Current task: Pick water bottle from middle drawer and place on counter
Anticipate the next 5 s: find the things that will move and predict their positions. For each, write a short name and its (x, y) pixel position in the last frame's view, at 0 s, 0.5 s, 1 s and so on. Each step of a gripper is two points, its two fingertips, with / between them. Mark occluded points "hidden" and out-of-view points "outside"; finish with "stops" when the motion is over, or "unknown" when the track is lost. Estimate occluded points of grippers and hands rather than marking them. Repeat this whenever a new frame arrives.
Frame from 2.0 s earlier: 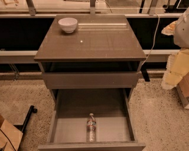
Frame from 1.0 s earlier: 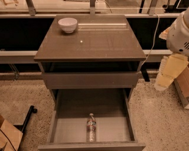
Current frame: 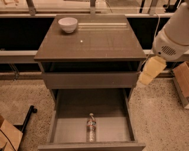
robot gripper: (139, 87)/(155, 49) (134, 89)/(150, 56) (129, 91)/(145, 63) (123, 96)/(142, 72) (116, 104)/(142, 84) (115, 104)/(142, 86) (110, 106)/(140, 91) (102, 108)/(132, 97) (98, 109)/(128, 102) (92, 108)/(121, 106) (88, 108)/(116, 111)

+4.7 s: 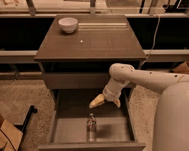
clear plastic water bottle: (91, 129) (91, 129) (91, 129) (91, 129) (92, 129) (92, 129) (93, 129) (95, 126) (98, 121) (107, 109) (116, 92)
robot gripper: (90, 107)/(119, 107) (86, 109)/(114, 113) (84, 112)/(112, 117) (82, 115)/(110, 120) (83, 120)/(107, 124) (85, 125)/(102, 127) (87, 131)/(98, 131) (90, 125)/(101, 126) (93, 118)/(104, 119) (102, 108)/(112, 109) (111, 92)/(119, 92)

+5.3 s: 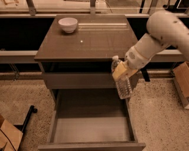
clear plastic water bottle: (121, 78) (120, 72) (119, 65) (119, 51) (121, 24) (116, 15) (114, 19) (113, 33) (113, 37) (110, 37) (109, 38)
robot gripper: (115, 79)/(124, 79) (114, 72)/(122, 73) (113, 66)/(121, 66) (113, 52)/(121, 53) (115, 26)/(124, 25) (110, 17)/(118, 17) (108, 22)/(117, 22) (107, 35)/(115, 35) (107, 40)/(115, 39) (104, 38)/(113, 38) (100, 38)/(113, 38)

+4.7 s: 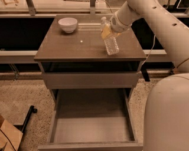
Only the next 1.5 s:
clear plastic water bottle: (109, 37) (108, 39) (107, 42) (106, 44)
robot gripper: (103, 38)/(112, 38) (98, 39)/(114, 39) (93, 39)/(116, 40) (90, 40)/(118, 40)

